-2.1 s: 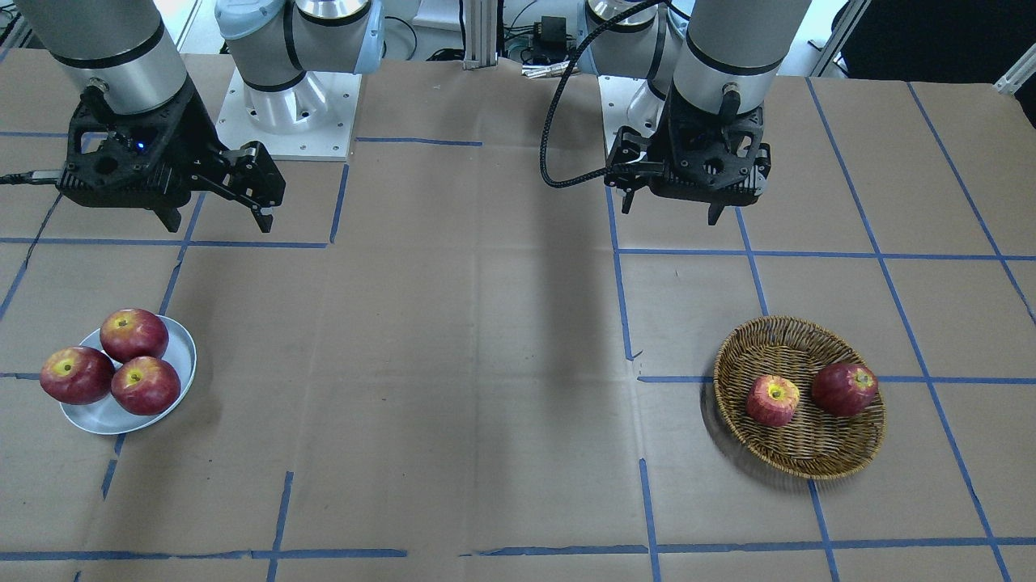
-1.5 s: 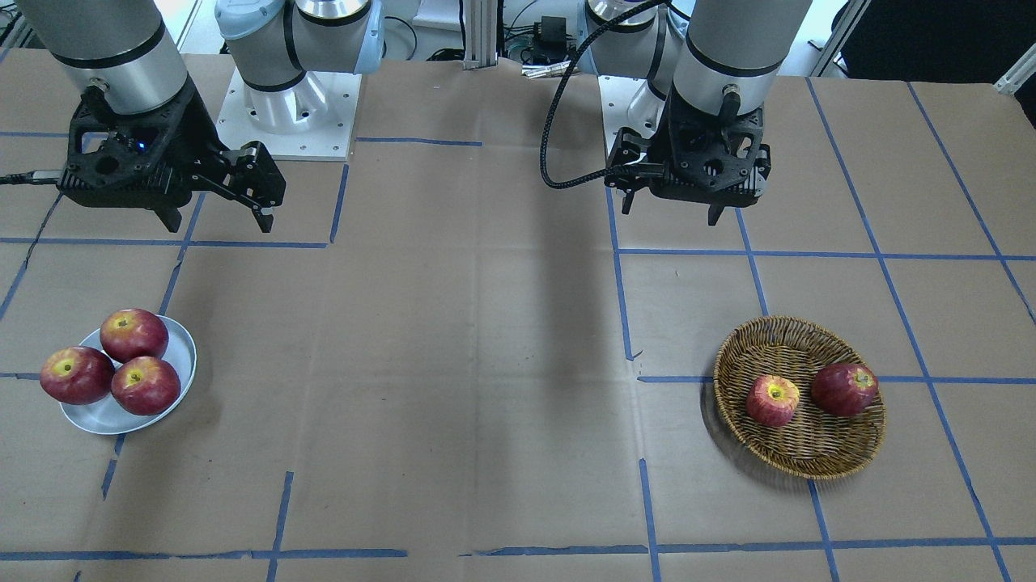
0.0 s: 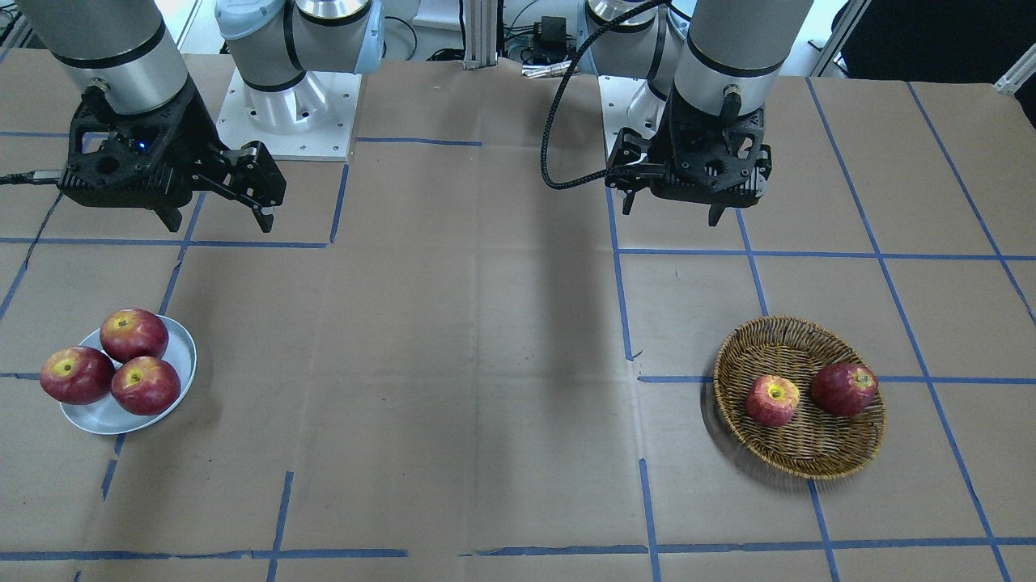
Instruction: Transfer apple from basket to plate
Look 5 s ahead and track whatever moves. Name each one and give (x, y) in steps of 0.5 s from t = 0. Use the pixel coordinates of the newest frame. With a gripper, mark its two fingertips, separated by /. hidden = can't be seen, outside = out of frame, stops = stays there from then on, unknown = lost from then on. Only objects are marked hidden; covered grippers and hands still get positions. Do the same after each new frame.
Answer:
small red-yellow apple: (772, 399) (772, 399) (772, 399) (772, 399) (771, 398) (767, 393) (739, 385) (617, 366) (572, 370) (526, 374) (495, 377)
robot's left gripper: (707, 221)/(629, 210) (723, 259)/(647, 238) (787, 358)/(723, 331) (810, 399)/(750, 374) (798, 413)/(741, 388) (787, 414)/(742, 394) (762, 393)/(727, 379) (624, 369)/(587, 361) (527, 375)/(493, 368) (515, 385)/(482, 378) (512, 386)/(480, 380)

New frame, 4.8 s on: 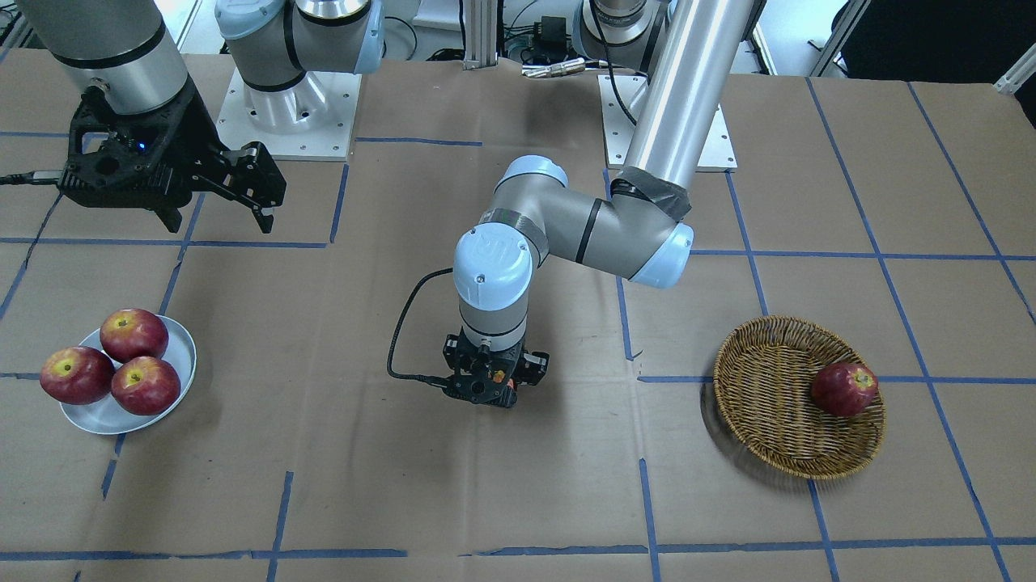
small red-yellow apple: (495, 377) (495, 377) (495, 377) (495, 377) (495, 377) (495, 377) (495, 377) (495, 377) (495, 377) (485, 375) (462, 371)
robot's left gripper: (513, 386)/(480, 379) (511, 386)/(478, 379) (508, 385)/(475, 378) (518, 384)/(464, 372) (554, 354)/(489, 341) (695, 265)/(616, 249) (724, 242)/(643, 226) stops
robot's right gripper: (265, 226)/(182, 225) (266, 226)/(182, 226) (266, 226)/(182, 226) (266, 226)/(182, 226) (266, 226)/(182, 226) (266, 231)/(182, 227) (362, 268)/(284, 260) (457, 320)/(386, 310) (501, 371)/(437, 361) (526, 389)/(467, 380) (523, 387)/(470, 379)

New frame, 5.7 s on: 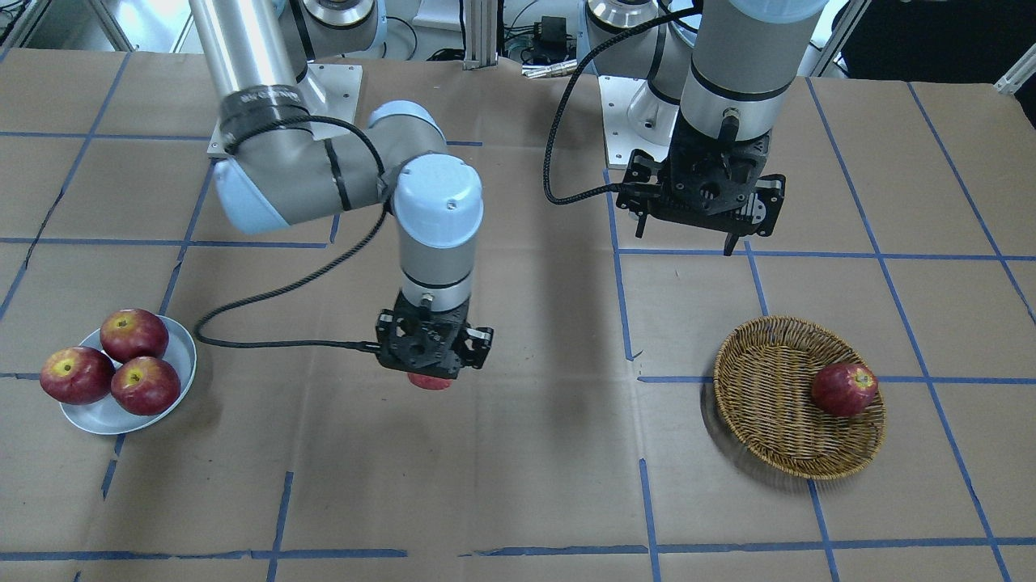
small red-yellow apple: (431, 365) (266, 350) (111, 335) (100, 342) stops
robot's right gripper: (458, 372)/(419, 365) (300, 350)/(257, 343) (142, 336)/(100, 334) (113, 351)/(73, 351) (120, 357)/(81, 357) (130, 357)/(70, 357) (104, 353)/(28, 352) (137, 291)/(54, 294) (246, 241)/(165, 238) (264, 233)/(181, 229) (265, 233)/(182, 229)

